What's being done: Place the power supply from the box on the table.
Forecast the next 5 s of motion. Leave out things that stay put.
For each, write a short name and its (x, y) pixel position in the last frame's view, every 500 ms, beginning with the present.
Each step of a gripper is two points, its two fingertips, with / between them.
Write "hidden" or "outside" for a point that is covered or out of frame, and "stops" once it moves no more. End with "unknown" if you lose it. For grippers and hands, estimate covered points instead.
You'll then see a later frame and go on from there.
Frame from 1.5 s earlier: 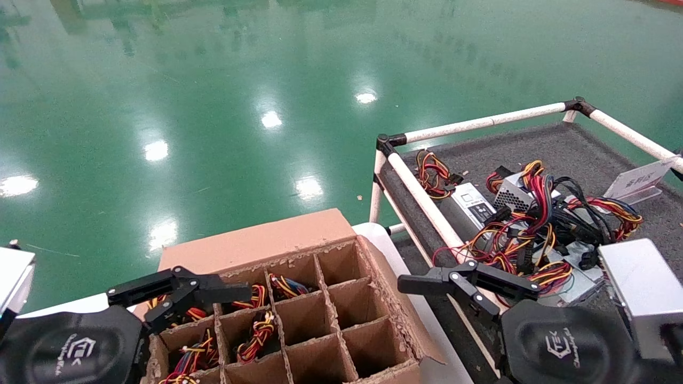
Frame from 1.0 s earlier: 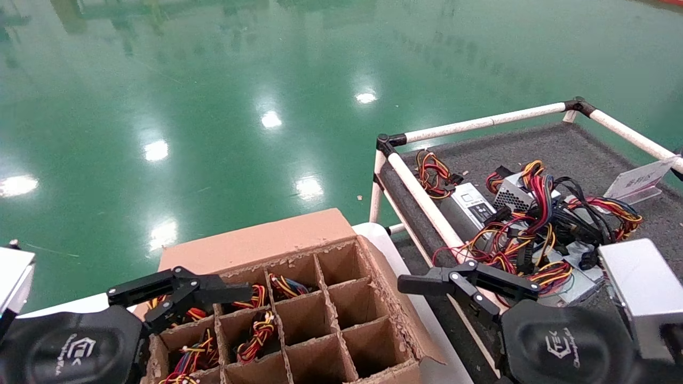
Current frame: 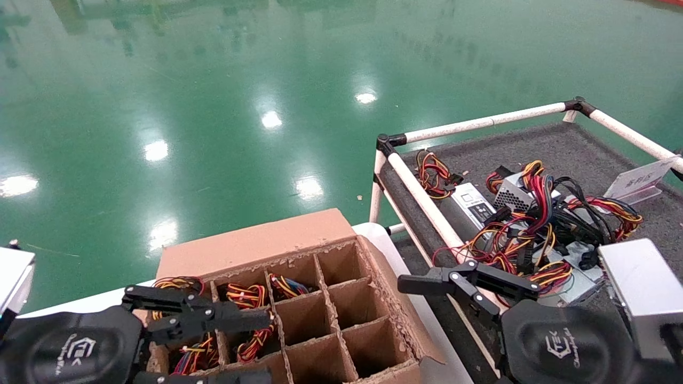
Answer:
grey power supply with cables: (255, 345) (255, 345) (255, 345) (254, 342) (248, 332) (243, 322) (238, 314) stops
cardboard box with dividers: (286, 319) (286, 319) (286, 319) (285, 318) (278, 311) (272, 305) (267, 300) stops
robot's left gripper: (206, 382)/(211, 323) (213, 359)/(214, 341) (213, 357)/(214, 343) (208, 376)/(212, 327) outside/(205, 310) outside/(199, 303) stops
robot's right gripper: outside/(399, 313) outside/(399, 313) outside/(387, 325) outside/(346, 347) outside/(304, 340) (290, 371)/(287, 313) (284, 353)/(285, 297) (270, 329)/(271, 277) (252, 329)/(253, 278) (244, 322)/(246, 277) (240, 321)/(240, 293)

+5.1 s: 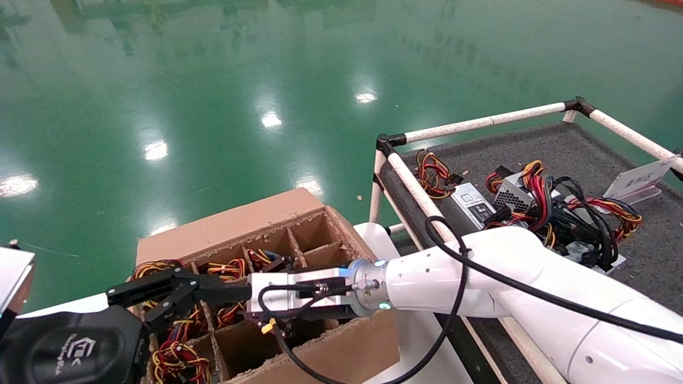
grey power supply with cables: (238, 314) (243, 260) (247, 206) (252, 153) (467, 45) (626, 77) (607, 126) (582, 159) (566, 165) (559, 173) (560, 176)
robot's right gripper: (238, 320)/(238, 296) (232, 290)/(233, 283) (221, 219)/(222, 214) (264, 48)/(267, 43) outside outside (665, 28)/(671, 25) (621, 93)/(626, 91) (599, 112)/(603, 110) (598, 128)/(603, 127) (595, 129)/(606, 125)

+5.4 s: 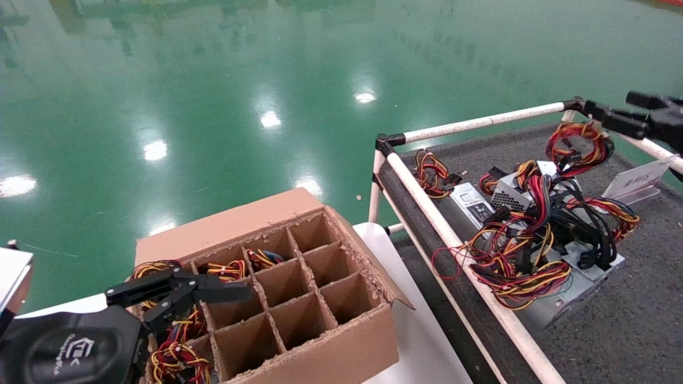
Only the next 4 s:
robot's right gripper: (589, 114)/(613, 106) (543, 113)/(577, 98) (471, 151)/(500, 130) (427, 203)/(449, 168) (402, 306)/(414, 239) outside/(399, 324) outside/(399, 320) outside/(400, 315) outside/(400, 313)

